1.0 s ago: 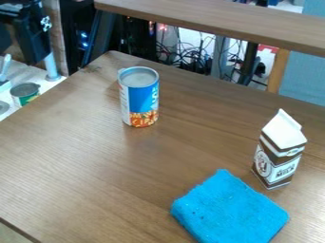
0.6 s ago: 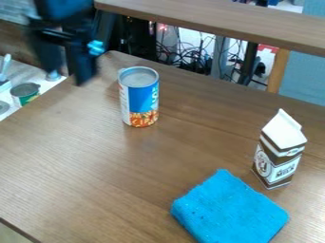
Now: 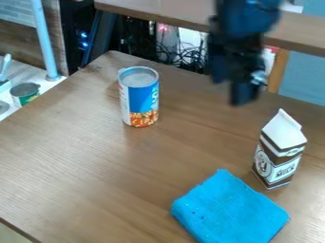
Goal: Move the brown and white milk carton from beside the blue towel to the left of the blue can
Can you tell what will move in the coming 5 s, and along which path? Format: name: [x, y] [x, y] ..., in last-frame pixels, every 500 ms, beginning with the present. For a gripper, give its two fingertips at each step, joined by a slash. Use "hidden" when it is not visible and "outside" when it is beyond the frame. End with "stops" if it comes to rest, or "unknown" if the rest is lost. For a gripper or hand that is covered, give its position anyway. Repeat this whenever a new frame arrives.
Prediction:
brown and white milk carton: [279, 151] [279, 151] [279, 151] [278, 150] [277, 150] [275, 149] [275, 149] [276, 150] [275, 149] [271, 146] [244, 133]
black robot gripper: [218, 82]/[241, 104] [313, 100]/[323, 134] [314, 105]/[323, 138] [299, 103]/[315, 139] [288, 101]/[306, 134] [277, 98]/[296, 130] [272, 104]/[297, 133] [271, 111]/[299, 139] [268, 113]/[298, 140] [260, 120]/[289, 145] [228, 113]/[260, 134]

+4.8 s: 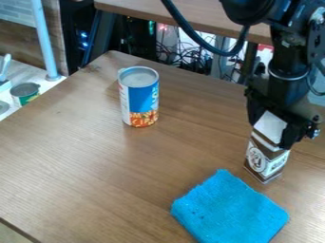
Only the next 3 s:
brown and white milk carton: [268, 145] [208, 114] [148, 83] [97, 61] [78, 76] [59, 92] [41, 107]
black robot gripper: [255, 124]/[284, 148] [188, 96]/[223, 113] [121, 67]/[162, 79] [64, 48]/[110, 55] [48, 64]/[90, 70] [32, 81]/[69, 85] [15, 97]/[49, 100]

